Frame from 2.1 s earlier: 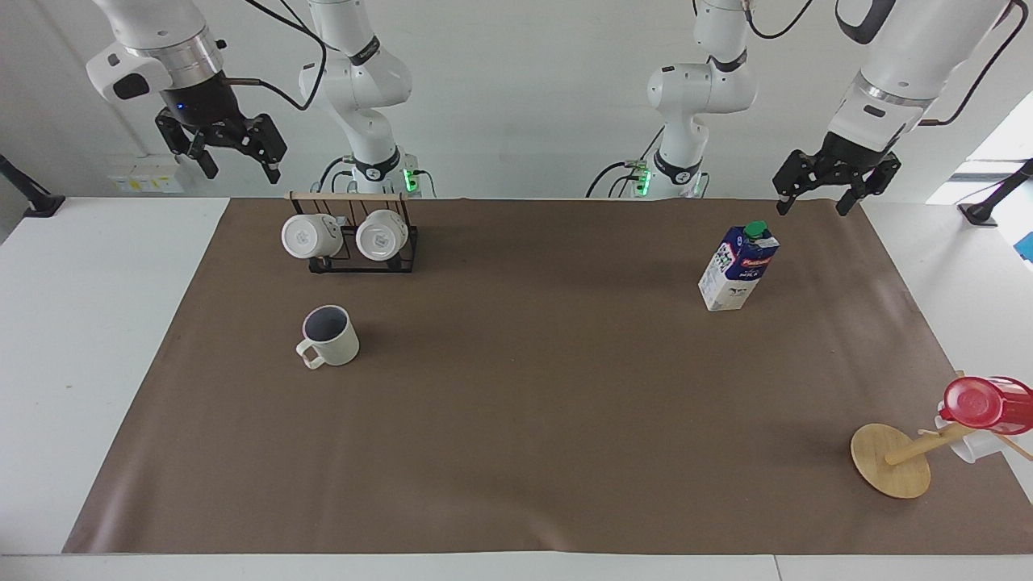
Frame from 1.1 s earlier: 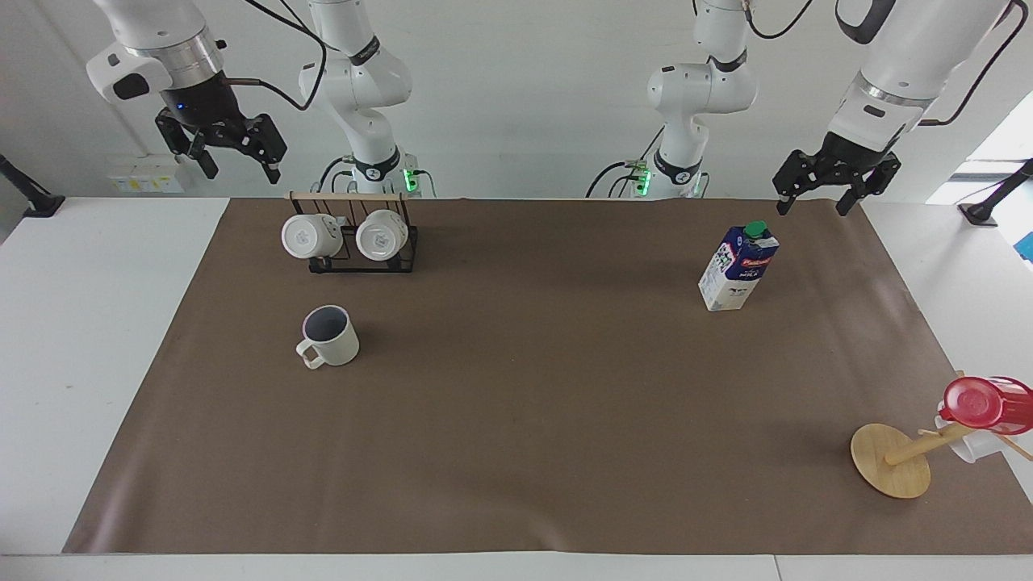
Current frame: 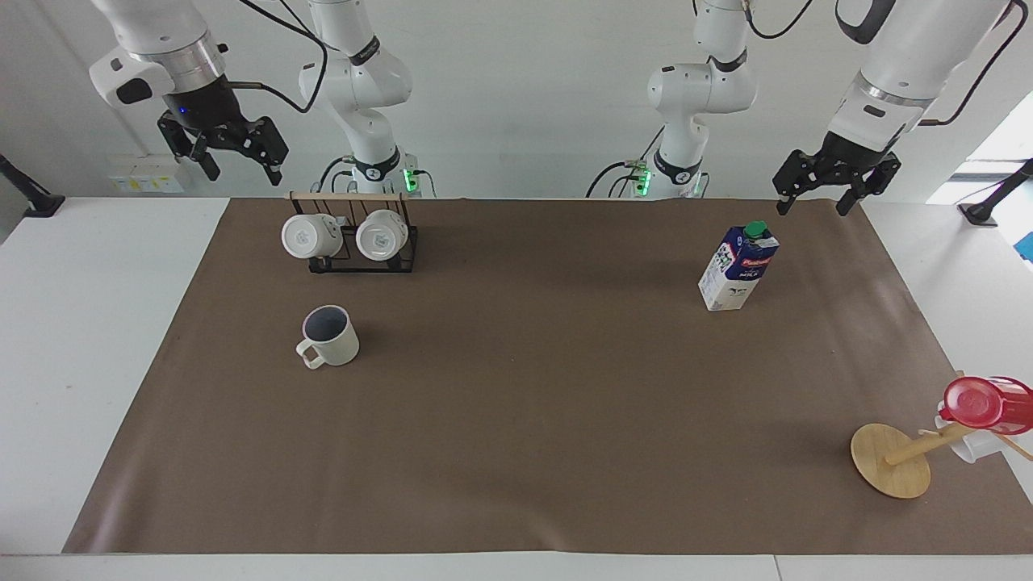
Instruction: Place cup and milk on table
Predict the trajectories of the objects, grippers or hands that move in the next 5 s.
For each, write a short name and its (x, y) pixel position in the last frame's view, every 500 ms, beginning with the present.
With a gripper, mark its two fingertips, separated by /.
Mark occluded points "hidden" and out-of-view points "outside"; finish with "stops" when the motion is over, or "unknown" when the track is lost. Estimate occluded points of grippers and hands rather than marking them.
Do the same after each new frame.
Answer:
white mug with dark interior: (329, 336) (329, 336) (329, 336) (329, 336) (329, 336) (329, 336) (329, 336) (329, 336) (329, 341) (332, 349) (383, 342)
robot's left gripper: (787, 210)/(842, 210) (787, 210)/(842, 210) (787, 210)/(842, 210) (787, 210)/(842, 210) (786, 210)/(842, 210) (787, 210)/(843, 210) (788, 210)/(843, 209) (788, 207)/(842, 207) (781, 197)/(832, 196) (783, 212)/(833, 212) (768, 223)/(817, 223)
robot's right gripper: (217, 176)/(275, 181) (217, 176)/(275, 181) (233, 215)/(290, 219) (283, 276)/(336, 277) (305, 316)/(355, 316) (319, 330)/(367, 330) (324, 337)/(369, 337) (331, 340)/(362, 340) (345, 344)/(347, 344) (350, 352)/(352, 352) (405, 345)/(407, 346)

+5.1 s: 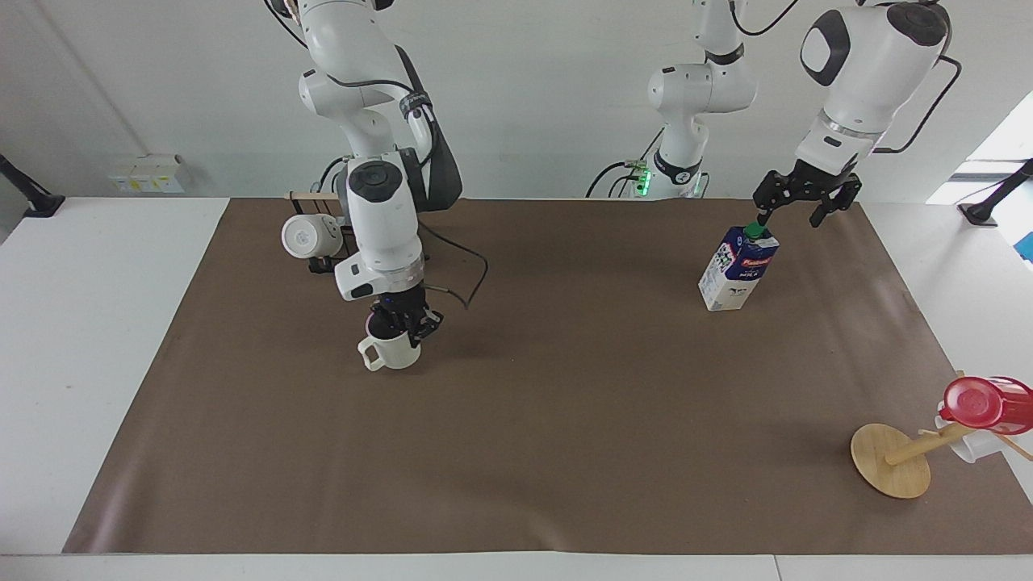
white mug with dark interior: (391, 341) (458, 316) (487, 306) (502, 304) (509, 305) stops
blue and white milk carton: (738, 268) (738, 268) (738, 268) (738, 268) (738, 268) (738, 268) (738, 268) (738, 268) (742, 267) (744, 263) (719, 254)
robot's left gripper: (766, 222)/(815, 223) (754, 226)/(802, 227) (741, 231)/(789, 233) (738, 237)/(785, 240) (734, 244)/(780, 246) (734, 245)/(780, 247) (734, 246)/(778, 247) (739, 249)/(771, 250) (746, 249)/(770, 250) (757, 239)/(781, 239) (725, 232)/(751, 231)
robot's right gripper: (413, 344)/(415, 345) (479, 321)/(480, 321) (507, 309)/(509, 310) (521, 310)/(522, 310) (528, 310)/(530, 310) (526, 308)/(527, 308) (522, 307)/(530, 309) (500, 299)/(541, 309) (445, 263)/(491, 271) (357, 243)/(408, 247) (273, 230)/(324, 234)

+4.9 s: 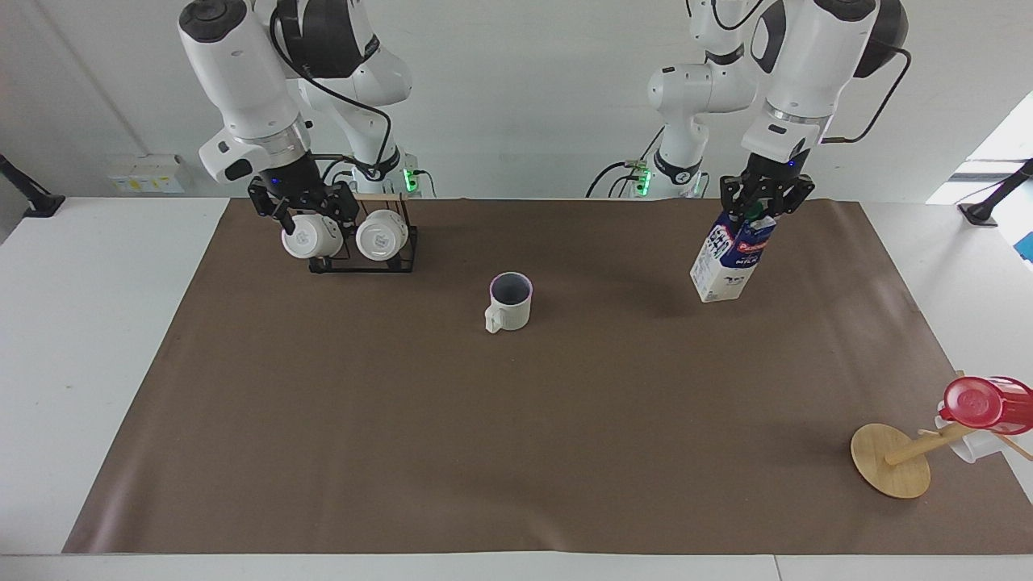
blue and white milk carton: (731, 253) (690, 257) (639, 267) (598, 282) (582, 288) stops
robot's left gripper: (738, 230)/(763, 230) (693, 234)/(717, 232) (640, 243)/(662, 241) (596, 263)/(618, 262) (579, 270)/(601, 268) (576, 274)/(599, 272) (567, 272)/(607, 269) (575, 261)/(623, 256) (673, 234)/(729, 228) (744, 219)/(802, 216) (766, 209)/(823, 205)
robot's right gripper: (292, 231)/(344, 235) (249, 227)/(299, 234) (237, 230)/(290, 236) (214, 198)/(271, 204) (214, 181)/(272, 187) (221, 182)/(279, 186) (221, 182)/(279, 186) (220, 182)/(278, 187) (215, 170)/(274, 175) stops

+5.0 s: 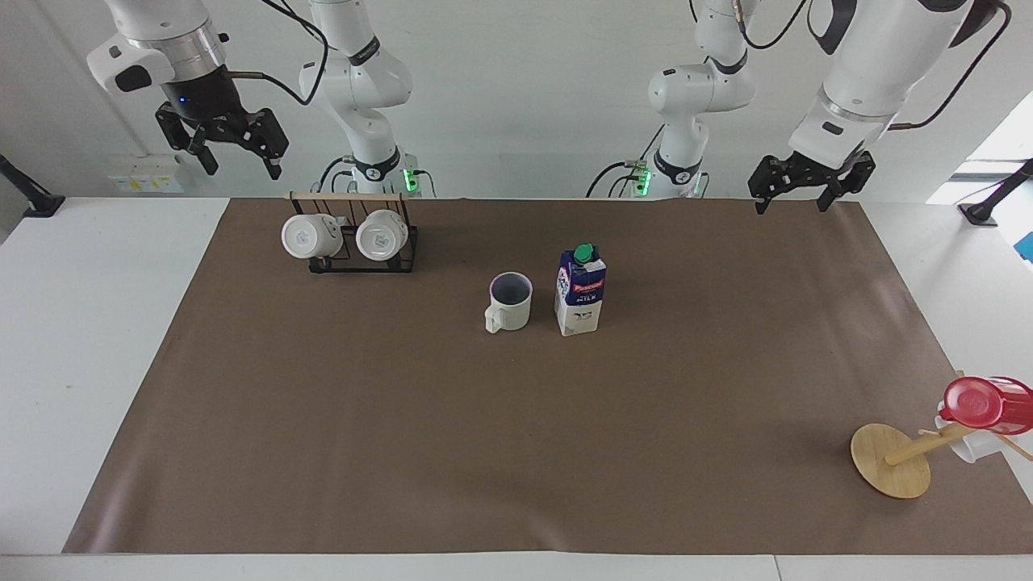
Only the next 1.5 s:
robot's left gripper: (765, 209)/(823, 206) (769, 199)/(824, 199) (766, 192)/(821, 193) (757, 185)/(812, 186)

